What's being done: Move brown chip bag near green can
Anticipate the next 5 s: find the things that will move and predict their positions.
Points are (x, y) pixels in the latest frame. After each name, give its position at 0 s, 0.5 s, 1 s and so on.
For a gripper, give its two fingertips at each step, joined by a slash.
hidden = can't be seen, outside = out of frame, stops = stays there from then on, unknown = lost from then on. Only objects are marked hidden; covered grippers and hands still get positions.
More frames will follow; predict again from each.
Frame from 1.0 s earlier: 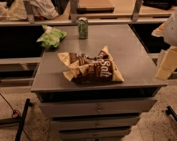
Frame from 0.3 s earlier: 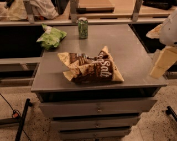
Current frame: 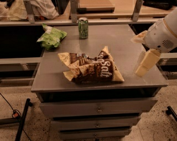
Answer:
brown chip bag: (92, 67) (92, 67) (91, 69) (89, 70) (89, 72) (88, 74) (93, 69) (99, 61) (102, 53) (101, 48) (99, 43)
robot gripper: (138, 75)/(131, 40) (117, 75)/(113, 43) (105, 78)/(104, 46) (99, 81)/(100, 50) (97, 82)/(98, 57) (96, 82)/(97, 64) (99, 76)/(100, 61) (104, 66)/(104, 54) (106, 57)/(106, 47) (105, 51)/(105, 42) (103, 47)/(103, 38)

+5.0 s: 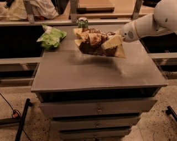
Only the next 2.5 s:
brown chip bag: (99, 43) (97, 41) (96, 41) (95, 40) stops
robot gripper: (103, 47)/(103, 38) (100, 45)/(100, 37) (98, 45)/(99, 36) (98, 45)/(98, 36) stops

